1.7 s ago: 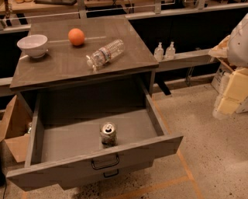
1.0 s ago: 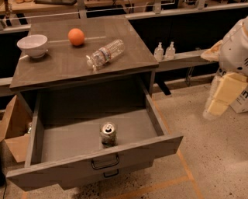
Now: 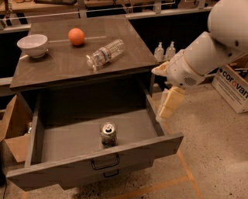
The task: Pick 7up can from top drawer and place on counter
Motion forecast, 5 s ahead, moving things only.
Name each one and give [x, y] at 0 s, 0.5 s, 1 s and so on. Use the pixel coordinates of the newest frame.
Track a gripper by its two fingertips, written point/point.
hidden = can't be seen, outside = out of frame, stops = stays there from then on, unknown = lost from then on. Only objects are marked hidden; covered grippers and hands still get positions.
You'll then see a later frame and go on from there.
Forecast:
7up can: [108, 135] [108, 135] [108, 135] [108, 135] [108, 135] [108, 135] [108, 135] [107, 134] [105, 132] [108, 127] [118, 113]
robot gripper with yellow fingers: [152, 71]/[159, 120] [133, 81]/[142, 127] [120, 87]/[130, 129] [110, 91]/[122, 130] [108, 96]/[120, 133] [104, 101]/[117, 137] [101, 108]/[114, 141] [98, 116]/[107, 142] [98, 119]/[103, 138] [101, 115]/[105, 132] [112, 102]/[113, 117]

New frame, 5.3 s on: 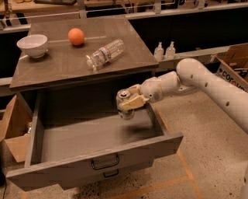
7up can: [125, 104] [135, 91] [145, 79] [152, 69] [153, 58] [148, 48] [139, 41] [130, 39] [120, 40] [111, 42] [102, 43]
clear plastic water bottle: [106, 54] [106, 54] [106, 54] [106, 54] [106, 54] [106, 54] [106, 54] [106, 54] [106, 54] [105, 53] [102, 52]
robot gripper with yellow fingers: [120, 93]/[120, 106] [131, 79]/[130, 92] [142, 66]/[140, 78] [149, 55]/[146, 67] [152, 45]/[148, 56] [146, 34]/[142, 46] [138, 27]/[133, 38] [127, 26]/[123, 37] [117, 27]/[112, 38] [107, 29]/[102, 40] [98, 31]/[93, 41]

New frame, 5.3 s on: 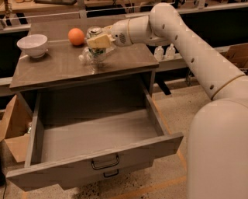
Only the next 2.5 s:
7up can: [96, 44] [93, 50] [94, 56] stops
robot gripper with yellow fingers: [92, 32]/[87, 42] [89, 36]/[83, 49] [91, 37]/[80, 58] [97, 36]/[82, 63] [110, 39]/[93, 68] [120, 43]/[103, 71]

